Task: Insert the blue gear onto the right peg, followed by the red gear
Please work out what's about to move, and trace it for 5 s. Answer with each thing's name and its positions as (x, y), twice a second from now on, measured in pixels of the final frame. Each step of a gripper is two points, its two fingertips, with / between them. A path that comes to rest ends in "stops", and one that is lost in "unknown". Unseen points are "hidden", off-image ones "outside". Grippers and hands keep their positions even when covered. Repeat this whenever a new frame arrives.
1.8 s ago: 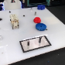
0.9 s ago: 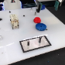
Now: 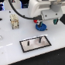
blue gear: (41, 27) (41, 27) (41, 27) (41, 27) (41, 27) (41, 27) (43, 25) (44, 27) (45, 28) (44, 33) (43, 37)
robot gripper: (40, 27)/(55, 24) (38, 31)/(53, 28) (35, 29)/(50, 26) (33, 28)/(48, 26) (33, 28)/(47, 25) (35, 27)/(46, 25) (37, 25)/(47, 24) (37, 27)/(49, 25) (37, 29)/(50, 26) (36, 34)/(49, 31) (35, 38)/(48, 35)

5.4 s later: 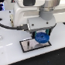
blue gear: (42, 38) (43, 35) (41, 37) (41, 37) (41, 36) (41, 36) (41, 37) stops
robot gripper: (34, 38)/(48, 35) (35, 36)/(49, 33) (33, 38)/(47, 35) (34, 37)/(47, 34) (34, 37)/(47, 34) (34, 37)/(47, 34) (34, 38)/(47, 35) (34, 38)/(47, 35) stops

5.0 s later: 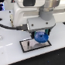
blue gear: (41, 37) (42, 37) (42, 36) (41, 37) (41, 37) (41, 37) (41, 37) (41, 37) (41, 37) (41, 38) (40, 40)
robot gripper: (34, 38)/(47, 35) (34, 38)/(48, 35) (34, 37)/(47, 34) (34, 37)/(47, 35) (33, 38)/(46, 35) (33, 38)/(46, 35) (33, 38)/(46, 35) (34, 38)/(47, 35) (34, 38)/(47, 35) (34, 39)/(46, 36) (33, 41)/(46, 38)

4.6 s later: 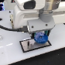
blue gear: (41, 38) (40, 40) (40, 41) stops
red gear: hidden hidden hidden hidden (37, 20) (37, 20) (37, 20) (37, 20) (37, 20) (38, 20) (39, 19)
robot gripper: (34, 39)/(47, 36) (33, 41)/(46, 38) (32, 39)/(49, 36) (31, 33)/(50, 30) (31, 24)/(49, 21) (29, 19)/(45, 16) (30, 18)/(44, 15) (30, 20)/(44, 18) (30, 22)/(44, 20) (33, 23)/(43, 21) (35, 21)/(43, 19)

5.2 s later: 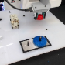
red gear: (40, 17) (43, 12) (44, 13) (45, 19) (45, 25) (45, 31) (42, 36) (41, 36) (42, 35) (41, 36) (41, 38)
robot gripper: (36, 19)/(44, 18) (38, 15)/(46, 14) (40, 15)/(49, 14) (40, 22)/(49, 20) (40, 28)/(50, 26) (40, 34)/(51, 32) (37, 39)/(47, 37) (36, 39)/(47, 37) (37, 38)/(48, 36) (36, 39)/(47, 37) (36, 41)/(46, 39)

